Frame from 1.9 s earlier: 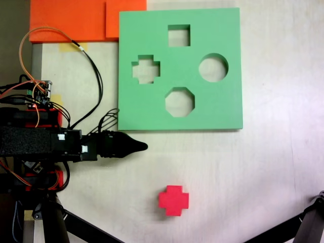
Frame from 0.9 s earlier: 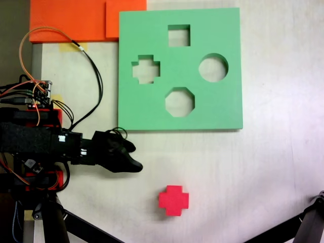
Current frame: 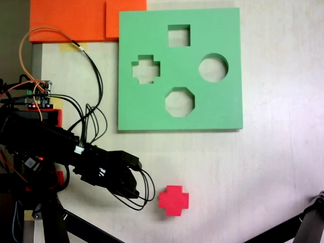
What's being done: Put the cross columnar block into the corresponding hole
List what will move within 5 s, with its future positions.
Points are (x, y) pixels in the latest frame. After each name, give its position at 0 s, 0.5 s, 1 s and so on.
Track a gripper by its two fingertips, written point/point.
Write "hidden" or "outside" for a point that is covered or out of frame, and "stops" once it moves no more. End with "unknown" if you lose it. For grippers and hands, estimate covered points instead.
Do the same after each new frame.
red cross-shaped block: (174, 200) (174, 200) (174, 200) (174, 200) (175, 199) (177, 192) (181, 167) (171, 107) (149, 71) (144, 65) (143, 65)
gripper: (139, 185)/(124, 167) (167, 215)/(135, 174) (180, 214)/(148, 176) (183, 211)/(152, 175) (177, 208)/(152, 178) (174, 204)/(152, 178) (181, 180)/(155, 156) (178, 113)/(145, 101) (159, 78)/(125, 75) (155, 76)/(121, 73) (155, 74)/(122, 72)

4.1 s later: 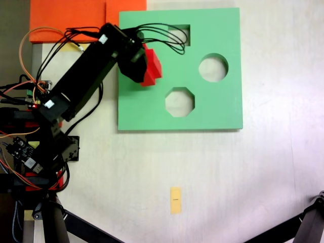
gripper: (157, 76)/(123, 73) (155, 76)/(121, 73) (155, 73)/(122, 71) (154, 68)/(121, 68) (156, 70)/(122, 68) (170, 71)/(119, 67) (170, 69)/(113, 72) (171, 121)/(133, 119) (175, 140)/(158, 139) (145, 138)/(124, 141) (144, 138)/(123, 141)

